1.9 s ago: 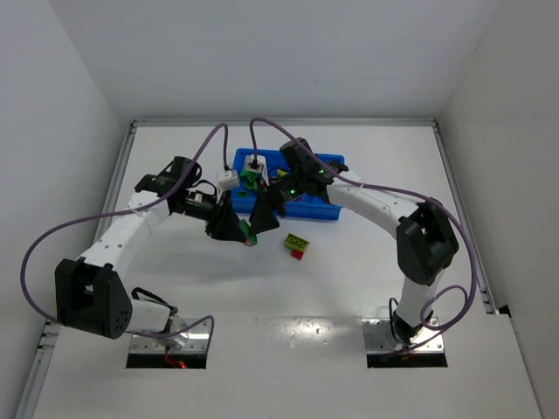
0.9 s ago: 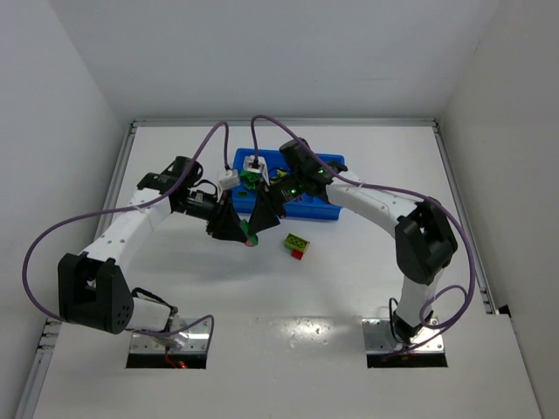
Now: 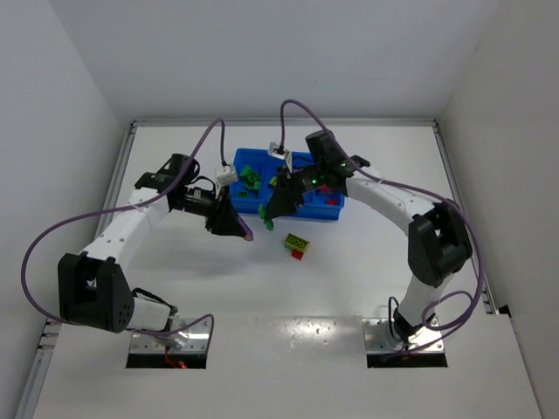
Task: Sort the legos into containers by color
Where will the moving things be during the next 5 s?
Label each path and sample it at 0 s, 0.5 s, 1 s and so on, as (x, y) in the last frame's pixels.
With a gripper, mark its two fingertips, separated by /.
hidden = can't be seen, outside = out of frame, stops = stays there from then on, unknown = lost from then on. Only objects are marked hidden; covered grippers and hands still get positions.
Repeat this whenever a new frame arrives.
long green lego: (266, 216) (290, 210) (258, 179) (252, 182) stops
purple lego with orange marking: (244, 228) (236, 218) (213, 197) (207, 200) (230, 203) hidden hidden (295, 186) (295, 186) hidden hidden
robot's left gripper: (245, 227)/(246, 233) (236, 217)/(240, 224) (211, 193)/(219, 199) (197, 198)/(205, 203) (222, 197)/(229, 202) (282, 189)/(288, 194) (291, 175)/(302, 182) (265, 148)/(285, 161) (181, 183)/(207, 201) (175, 199)/(202, 215) (188, 203)/(211, 219)
robot's right gripper: (265, 216)/(265, 212) (290, 210)/(292, 205) (260, 179)/(264, 175) (245, 182)/(253, 178) (255, 165)/(268, 157) (343, 197)/(363, 183) (349, 209)/(368, 196) (330, 228)/(342, 212) (306, 253)/(313, 235) (295, 248)/(302, 231) (295, 246)/(298, 239)

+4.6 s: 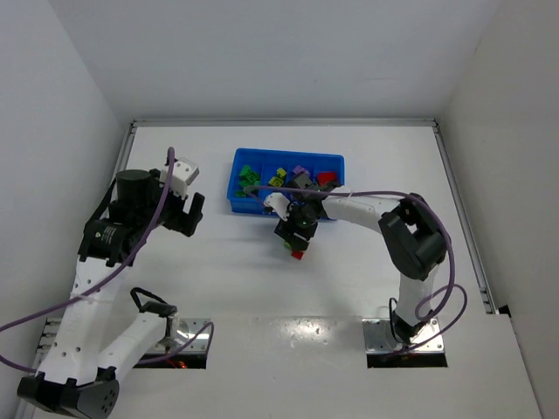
lime lego brick: (296, 242) (290, 237) (285, 233) (281, 222) (278, 218) (274, 216) (273, 215) (302, 179) (327, 202) (328, 195) (321, 188)
small red lego: (298, 253) (292, 249) (287, 246) (283, 235) (280, 231) (276, 228) (275, 228) (300, 192) (324, 215) (324, 208) (317, 199)
small green lego: (290, 244) (283, 240) (275, 236) (271, 225) (268, 221) (264, 218) (263, 222) (262, 234) (252, 184) (250, 185) hidden
robot's left gripper: (175, 199)/(201, 215) (197, 208)/(217, 225) (239, 209)/(246, 224) (254, 206)/(256, 222) (260, 210)/(261, 225) (263, 213)/(263, 226) (264, 217)/(264, 222) (264, 234)/(265, 240) (250, 171)/(258, 176) (240, 172)/(258, 180) (259, 184)/(273, 199)
robot's right gripper: (295, 249)/(301, 233) (294, 246)/(297, 239) (284, 237)/(283, 232) (281, 227)/(279, 224) (278, 224)/(276, 221) (273, 221)/(271, 218) (272, 222)/(271, 218) (301, 183)/(301, 180) (324, 206)/(326, 202) (327, 198)/(329, 193) (318, 193)/(318, 193)

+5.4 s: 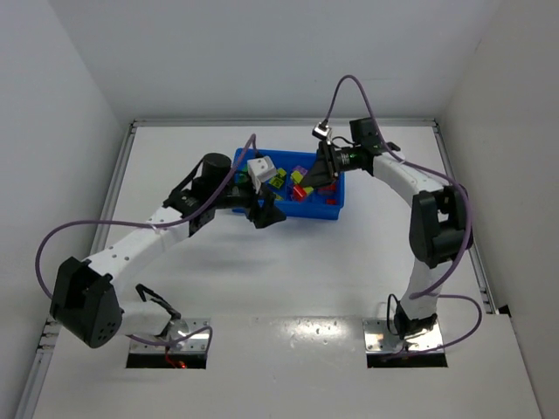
lime lego brick: (302, 182) (295, 186) (290, 184) (289, 183) (286, 179) (282, 172) (276, 170) (277, 179) (279, 186) stops
small red lego: (299, 192) (291, 195) (288, 193) (286, 192) (270, 188) (245, 183) (226, 178) (246, 176) (272, 175) (323, 181) (331, 184)
robot's left gripper: (277, 197)/(286, 217) (280, 195)/(292, 213) (283, 194)/(292, 205) (285, 193)/(291, 201) (279, 205)/(285, 213) (253, 193)/(261, 200) (222, 178)/(231, 184) (228, 182)/(237, 187) (274, 180)/(281, 186) (329, 176)/(336, 181) (322, 174)/(340, 186)
robot's right gripper: (299, 185)/(299, 188) (289, 187)/(290, 191) (283, 184)/(284, 188) (283, 182)/(284, 187) (299, 170)/(299, 175) (302, 166)/(304, 169) (272, 173)/(279, 172) (270, 180)/(288, 176) (322, 136)/(346, 130) (382, 192)/(407, 190) (380, 191)/(405, 188)

